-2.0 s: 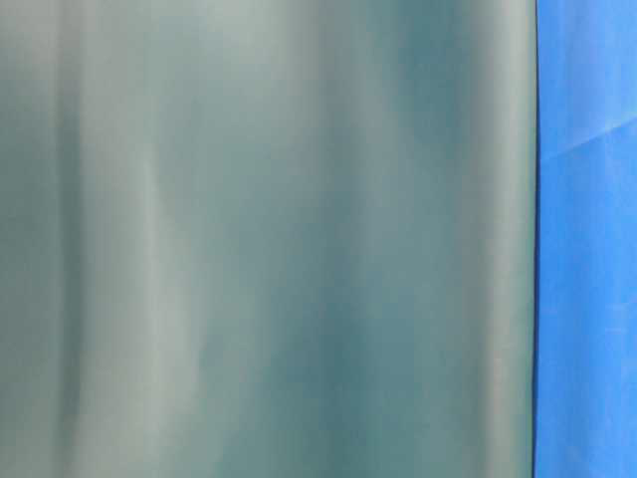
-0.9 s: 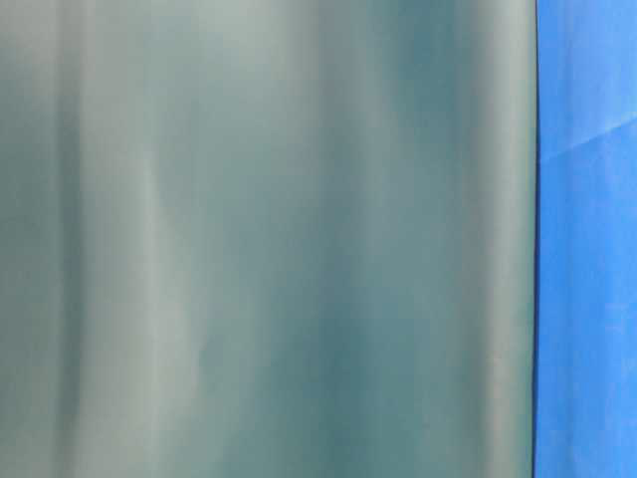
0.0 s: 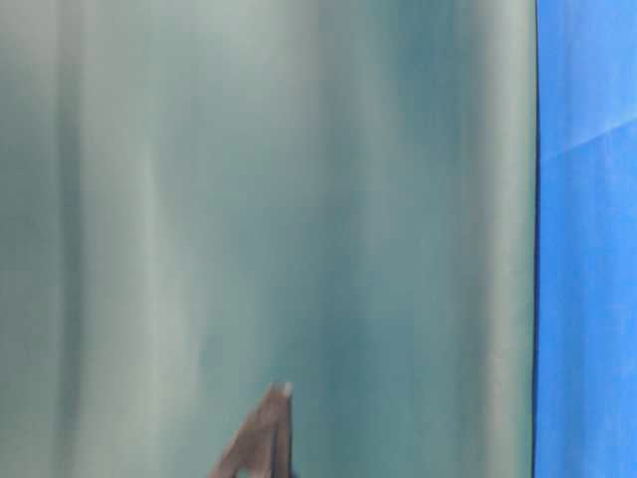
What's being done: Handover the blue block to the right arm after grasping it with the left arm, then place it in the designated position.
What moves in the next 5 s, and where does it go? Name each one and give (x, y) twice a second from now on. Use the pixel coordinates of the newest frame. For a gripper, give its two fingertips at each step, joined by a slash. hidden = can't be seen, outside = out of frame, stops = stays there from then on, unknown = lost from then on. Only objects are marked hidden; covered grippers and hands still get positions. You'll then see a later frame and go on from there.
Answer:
left gripper: (278, 385)/(289, 385) (281, 239)/(294, 252) (350, 198)/(354, 204) (409, 217)/(406, 215) (437, 232)/(433, 229) (465, 247)/(460, 242) (470, 250)/(465, 245) (493, 250)/(488, 246) (570, 249)/(559, 249) (633, 247)/(617, 251) outside

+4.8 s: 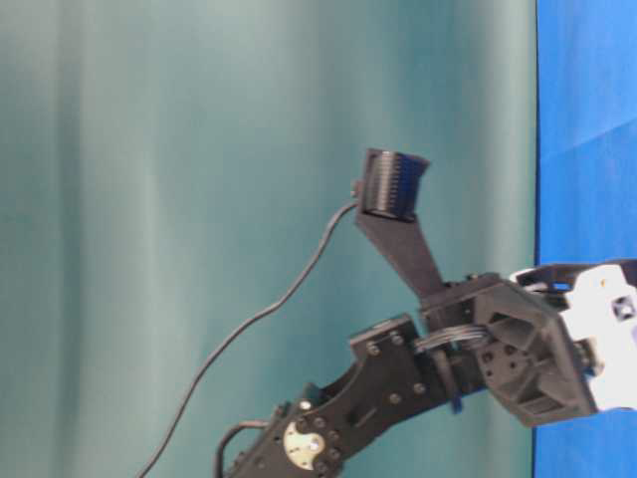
blue block: hidden hidden hidden hidden hidden (322, 308) (304, 310) (306, 308) (307, 306) (264, 288) (232, 320)
left gripper: outside outside outside outside outside (360, 311)/(352, 307) (341, 311)/(334, 308) (344, 309)/(336, 306) (344, 307)/(336, 304) (297, 282)/(292, 286) (256, 306)/(262, 306)

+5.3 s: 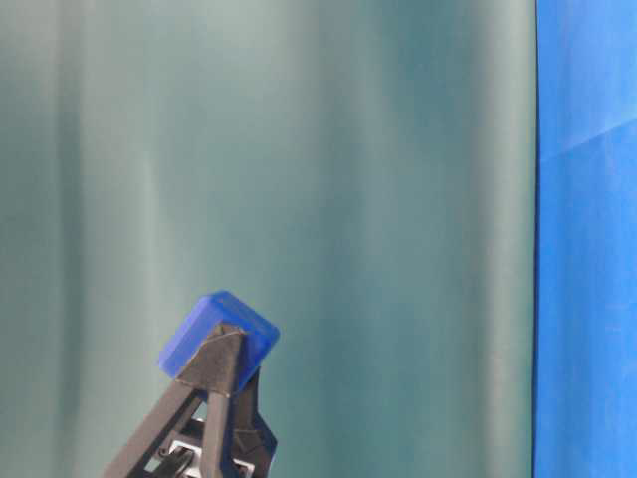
right gripper: outside outside outside outside outside outside outside outside (137, 127)/(248, 103) (135, 286)/(252, 265) (143, 330)/(260, 307)

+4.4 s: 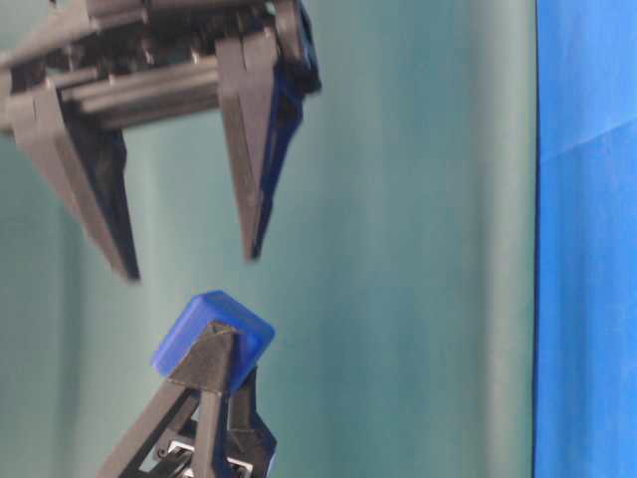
blue block: (213, 345) (209, 346) (205, 347) (205, 347) (208, 346) (211, 344) (204, 223) (194, 149) (189, 120) (194, 96) (217, 85)
left gripper: (228, 327)/(245, 324) (225, 328)/(243, 324) (222, 329)/(241, 325) (221, 328)/(241, 325) (224, 325)/(243, 323) (219, 321)/(245, 313) (216, 321)/(246, 307) stops
right gripper: (134, 280)/(251, 259) (142, 324)/(258, 301) (149, 367)/(266, 343) (155, 392)/(272, 367) (158, 390)/(276, 365) (157, 383)/(277, 360) (163, 268)/(272, 235) (159, 196)/(248, 160) (159, 164)/(222, 128) (163, 126)/(206, 105) (187, 110)/(222, 98)

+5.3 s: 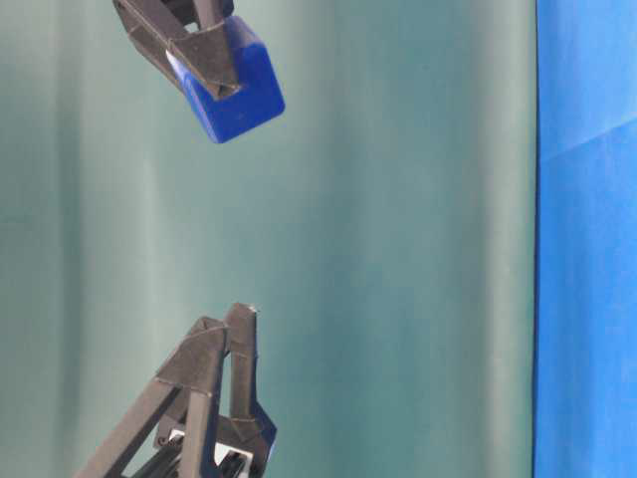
blue block: (227, 81) (227, 81) (234, 77) (285, 45) (326, 20) (326, 20) (355, 40) hidden hidden hidden hidden
left gripper: (215, 321)/(246, 307) (213, 320)/(244, 306) (212, 320)/(243, 306) (210, 319)/(242, 305) (209, 318)/(241, 304) (206, 317)/(238, 303) (200, 315)/(234, 301) stops
right gripper: (197, 104)/(228, 95) (197, 104)/(228, 95) (204, 101)/(236, 92) (261, 79)/(296, 54) (307, 61)/(344, 24) (307, 61)/(344, 24) (333, 79)/(376, 44) outside outside outside outside

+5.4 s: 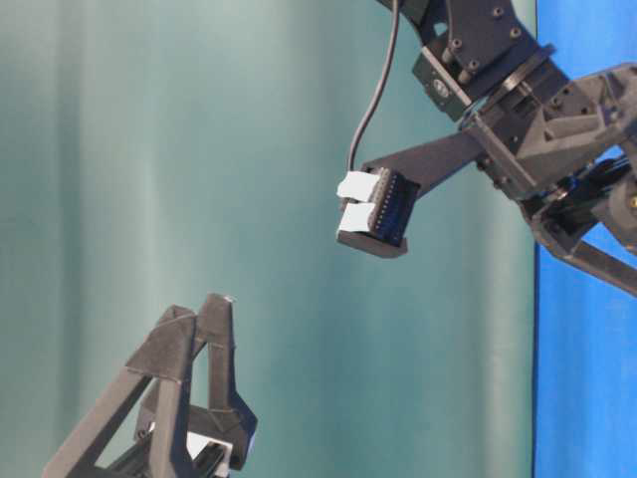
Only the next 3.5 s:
right gripper: outside outside (514, 236)/(560, 225) (435, 204)/(465, 187) (335, 162)/(344, 139) (236, 121)/(223, 91) (240, 121)/(226, 88) (241, 121)/(227, 87)

